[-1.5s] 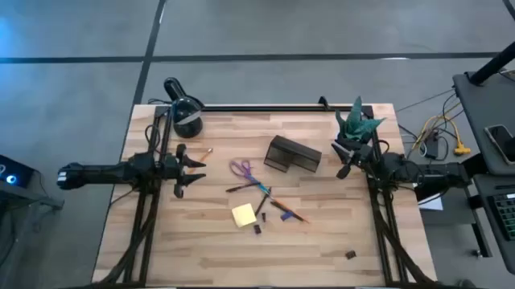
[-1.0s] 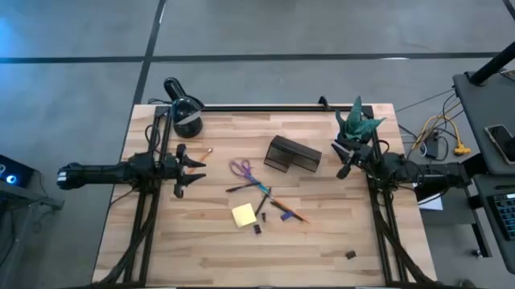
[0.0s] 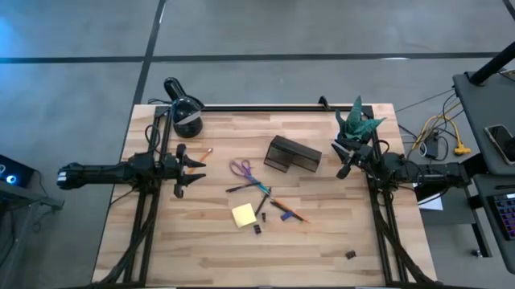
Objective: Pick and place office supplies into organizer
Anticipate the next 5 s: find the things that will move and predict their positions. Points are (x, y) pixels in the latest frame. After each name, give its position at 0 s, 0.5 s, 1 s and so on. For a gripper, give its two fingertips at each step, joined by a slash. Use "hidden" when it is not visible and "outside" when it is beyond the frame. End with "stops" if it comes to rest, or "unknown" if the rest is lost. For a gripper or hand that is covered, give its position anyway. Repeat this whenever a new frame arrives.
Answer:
robot's left gripper: (206, 167)/(206, 175) (206, 167)/(206, 175) (206, 167)/(206, 175) (206, 165)/(206, 174) (202, 161)/(200, 168) (193, 155)/(189, 160) (192, 152)/(187, 155) (195, 153)/(190, 157) (207, 160)/(204, 163) (214, 165)/(213, 169) (217, 168)/(217, 172)
robot's right gripper: (331, 144)/(334, 141) (331, 144)/(334, 141) (331, 144)/(332, 143) (320, 179)/(318, 177) (302, 189)/(302, 186) (306, 181)/(307, 178) (297, 168)/(299, 165) (302, 188)/(304, 185) (313, 179)/(319, 169) (308, 181)/(310, 171) (315, 189)/(326, 189)

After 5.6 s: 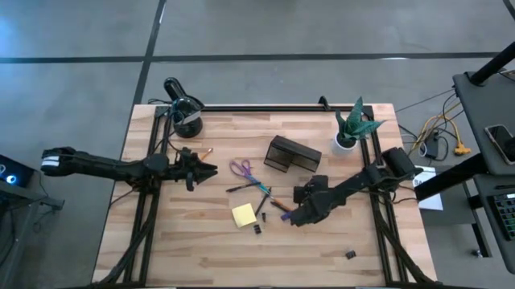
black mesh desk organizer: (293, 154) (293, 154) (289, 150) (286, 140) stops
robot's right gripper: (312, 188)/(323, 189) (310, 171)/(320, 172) (304, 155)/(314, 155) (296, 146)/(307, 144) (289, 151)/(294, 143) (278, 148)/(281, 139) (268, 151)/(269, 142) (271, 155)/(273, 146) (270, 152)/(270, 143) (272, 146)/(272, 138) (273, 137)/(275, 129)

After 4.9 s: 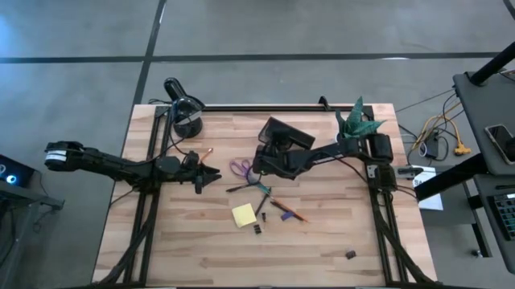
black mesh desk organizer: (286, 137) (289, 135) (291, 133) (283, 140) (276, 145) (271, 150) (272, 153) (272, 153) (272, 153) (272, 154) (272, 158)
purple and blue scissors: (248, 175) (248, 175) (248, 175) (248, 175) (245, 179) (242, 185) stops
robot's right gripper: (271, 138)/(273, 130) (274, 134)/(277, 127) (277, 132)/(277, 130) (273, 129)/(273, 129) (259, 138)/(259, 138) (260, 138)/(260, 138) (258, 140)/(258, 140) (259, 141)/(259, 134) (264, 156)/(263, 148) (263, 156)/(262, 149) (262, 154)/(262, 153)

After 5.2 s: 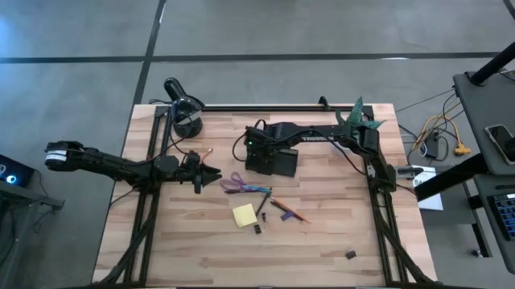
robot's left gripper: (221, 171)/(222, 175) (221, 171)/(221, 175) (221, 171)/(221, 175) (222, 170)/(222, 173) (221, 165)/(223, 171) (188, 167)/(193, 172) (184, 170)/(190, 173) (185, 173)/(191, 176) (186, 176)/(190, 178) (188, 178)/(188, 178) (191, 183)/(191, 183)
robot's right gripper: (262, 155)/(262, 155) (261, 158)/(261, 158) (260, 161)/(259, 156) (250, 156)/(249, 146) (255, 143)/(255, 132) (257, 152)/(257, 141) (239, 154)/(238, 144) (232, 155)/(232, 144) (232, 151)/(234, 140) stops

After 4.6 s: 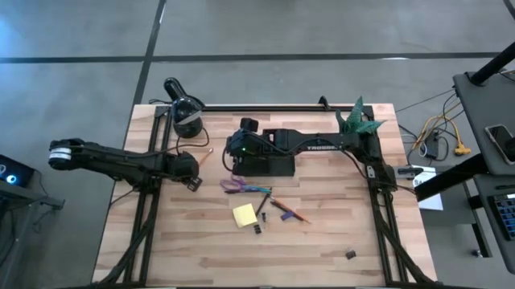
orange pencil: (198, 165) (202, 174) (204, 180) (205, 186) (206, 188) (207, 188) (207, 188) (207, 185) (208, 184) (208, 182) (212, 179)
robot's left gripper: (188, 178)/(188, 178) (193, 185)/(193, 185) (192, 197)/(192, 197) (198, 201)/(198, 201) (196, 204)/(196, 204) (190, 205)/(190, 205) (189, 205)/(189, 205) (188, 204)/(188, 204) stops
robot's right gripper: (231, 151)/(233, 140) (232, 151)/(234, 141) (239, 167)/(237, 156) (241, 172)/(239, 162) (240, 168)/(238, 158) (240, 165)/(238, 155) (237, 162)/(236, 152) (235, 160)/(233, 150) (231, 166)/(228, 156) (220, 168)/(217, 159) (224, 173)/(220, 164)

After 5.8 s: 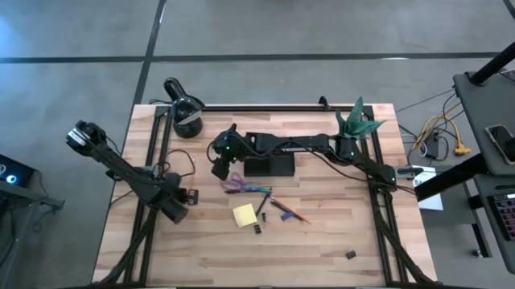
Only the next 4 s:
robot's left gripper: (185, 196)/(185, 196) (188, 182)/(188, 182) (212, 190)/(212, 190) (204, 178)/(204, 178) (201, 173)/(201, 173) (197, 169)/(197, 169) (196, 172)/(196, 172) (194, 170)/(194, 170) (191, 169)/(191, 169)
robot's right gripper: (212, 163)/(216, 155) (224, 171)/(225, 161) (227, 167)/(229, 157) (222, 178)/(226, 170) (220, 188)/(224, 180) (216, 192)/(218, 183) (213, 185)/(216, 176) (215, 181)/(220, 174) (221, 196)/(223, 187)

